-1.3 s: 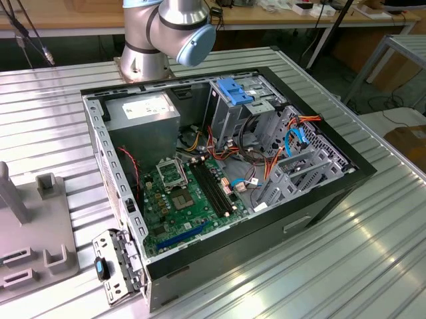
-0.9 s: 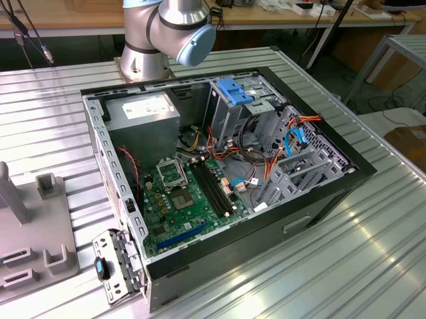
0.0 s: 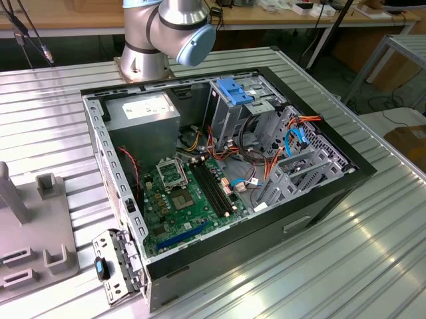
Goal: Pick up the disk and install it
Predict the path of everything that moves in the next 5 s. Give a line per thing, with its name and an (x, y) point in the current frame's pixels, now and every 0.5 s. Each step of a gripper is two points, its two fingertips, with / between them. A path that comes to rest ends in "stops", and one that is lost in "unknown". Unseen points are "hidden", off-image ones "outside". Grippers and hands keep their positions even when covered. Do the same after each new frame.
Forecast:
hard disk in blue caddy: hidden hidden hidden hidden hidden hidden hidden (8, 85) (15, 71) (21, 60) (28, 55)

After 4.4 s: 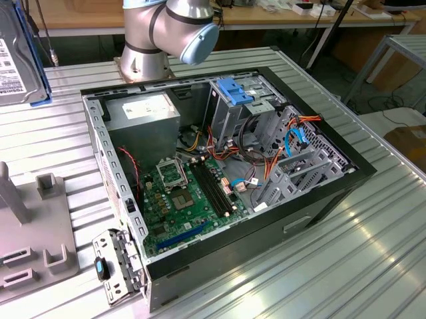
hard disk in blue caddy: (19, 61) (26, 56) (37, 51) (53, 47) (71, 46) (82, 45) (81, 45) (81, 45) (92, 44) (114, 43) (138, 42)
gripper: outside outside outside (16, 9)/(17, 21) (54, 9)/(56, 19) (60, 8)/(63, 19) (60, 9)/(63, 19) (59, 9)/(62, 19) (73, 8)/(76, 18) (95, 8)/(100, 18) (123, 8)/(129, 17)

